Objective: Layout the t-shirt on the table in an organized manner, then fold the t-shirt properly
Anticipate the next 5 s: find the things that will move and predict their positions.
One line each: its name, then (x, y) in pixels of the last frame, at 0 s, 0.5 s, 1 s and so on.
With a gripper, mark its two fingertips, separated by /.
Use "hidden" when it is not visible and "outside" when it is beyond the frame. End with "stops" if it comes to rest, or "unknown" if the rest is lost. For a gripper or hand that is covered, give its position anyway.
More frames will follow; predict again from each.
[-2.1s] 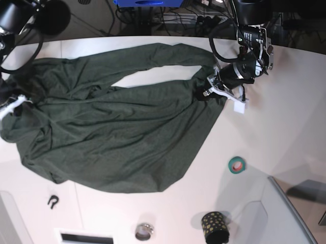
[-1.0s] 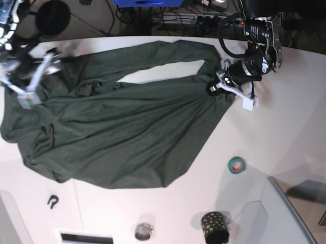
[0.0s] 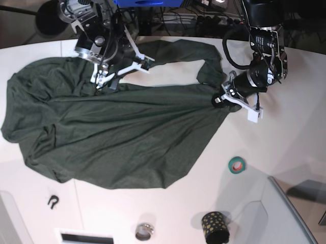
dark green long-sleeved t-shirt: (114, 118) (114, 118) (112, 126) (112, 129) (113, 130) (113, 130) (113, 130) (113, 130) (113, 131) (117, 130) (117, 130)
robot's left gripper: (215, 104)/(214, 104) (214, 104)/(214, 104) (214, 102)/(214, 102) (214, 98)/(213, 98) (213, 96)/(213, 96) (214, 96)/(213, 96) (213, 96)/(213, 96) (213, 96)/(213, 96) (215, 95)/(214, 95) (220, 92)/(219, 92) (216, 98)/(216, 98)
robot's right gripper: (139, 47)/(129, 74) (144, 60)/(143, 62) (102, 100)/(100, 102) (103, 172)/(101, 174) (92, 123)/(75, 140) (131, 87)/(112, 103) (138, 79)/(121, 94) (126, 95)/(123, 97) (131, 180)/(109, 198) (25, 99)/(13, 81) (26, 93)/(21, 73)

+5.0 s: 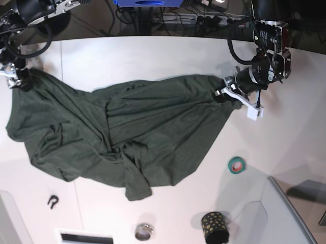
dark green long-sleeved t-shirt: (117, 130) (117, 130) (117, 130) (120, 134) (121, 144) (113, 172) (104, 224) (110, 192) (115, 161) (119, 152) (120, 147)
robot's left gripper: (216, 98)/(216, 98) (216, 97)/(216, 97) (216, 97)/(216, 97) (217, 100)/(217, 100) (228, 146)/(228, 146) (196, 218)/(195, 218) outside (201, 130)/(201, 130) (210, 107)/(209, 107) (211, 112)/(211, 111) (225, 116)/(224, 116)
robot's right gripper: (26, 93)/(21, 73) (44, 100)/(39, 82) (52, 110)/(48, 94) (54, 94)/(54, 94) (31, 146)/(31, 145) (28, 232)/(27, 232) outside (37, 132)/(36, 132) (37, 119)/(36, 119) (33, 117)/(33, 117) (30, 116)/(29, 116)

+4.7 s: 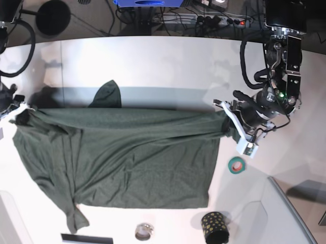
dark green long-sleeved t-shirt: (120, 155) (120, 141) (123, 133) (123, 129) (123, 126) (123, 125) (123, 125) (125, 123) (126, 121) (129, 118) (129, 118)
robot's left gripper: (225, 128)/(224, 128) (224, 102)/(223, 102) (220, 80)/(220, 80) (211, 71)/(210, 71) (214, 69)/(214, 69) (214, 68)/(214, 68) (214, 66)/(214, 66) (222, 64)/(220, 63) (229, 67)/(215, 59) (252, 60)/(234, 52) (259, 110)/(240, 105)
robot's right gripper: (27, 123)/(27, 123) (34, 105)/(33, 104) (37, 90)/(36, 90) (37, 84)/(36, 84) (37, 83)/(37, 83) (37, 83)/(37, 82) (37, 82)/(37, 82) (38, 81)/(37, 81) (51, 79)/(38, 75) (24, 82)/(13, 72) (12, 126)/outside

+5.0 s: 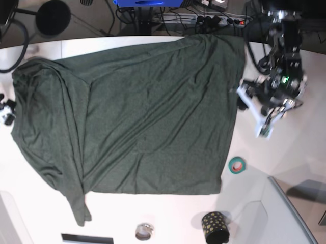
robot's left gripper: (259, 110)/(240, 105) (205, 119)/(205, 119) (218, 123)/(218, 123) (235, 137)/(235, 137) (235, 87)/(235, 87) (208, 99)/(208, 99) (189, 91)/(189, 91) (193, 86)/(192, 86) (194, 78)/(194, 78) (197, 72)/(197, 72) (193, 64)/(193, 64)
robot's right gripper: (12, 126)/outside (35, 123)/(35, 123) (25, 113)/(25, 113) (21, 172)/(10, 170) (35, 170)/(19, 169) (47, 147)/(34, 149) (48, 142)/(47, 142) (41, 147)/(41, 147) (53, 156)/(32, 156) (47, 147)/(45, 147) (51, 148)/(50, 148)

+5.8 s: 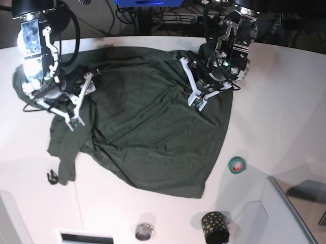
robot's left gripper: (190, 79)/(190, 78) (200, 78)/(199, 78) (208, 76)/(208, 76) stops
robot's right gripper: (94, 94)/(76, 102) (66, 160)/(49, 156) (56, 157)/(41, 151) (63, 159)/(47, 154) (78, 159)/(61, 157) (70, 160)/(70, 160) (110, 129)/(110, 129) (92, 127)/(75, 136) (60, 165)/(47, 159) (56, 154)/(44, 146) (55, 158)/(54, 158)

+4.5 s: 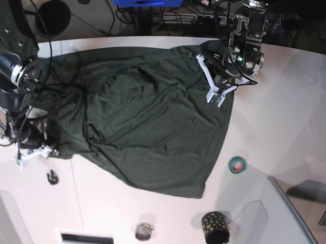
dark green long-sleeved t-shirt: (135, 111) (138, 110) (141, 108) (143, 107) (143, 107) (142, 107) (141, 108) (140, 109) (142, 109) stops
robot's right gripper: (56, 154)/(44, 146) (55, 158)/(54, 158) (101, 115)/(99, 115) (123, 101)/(105, 114) (98, 129)/(83, 133) (98, 131)/(92, 133) (83, 148)/(83, 149) (58, 188)/(57, 188) (133, 160)/(132, 160) (112, 142)/(93, 156) (128, 167)/(112, 169)

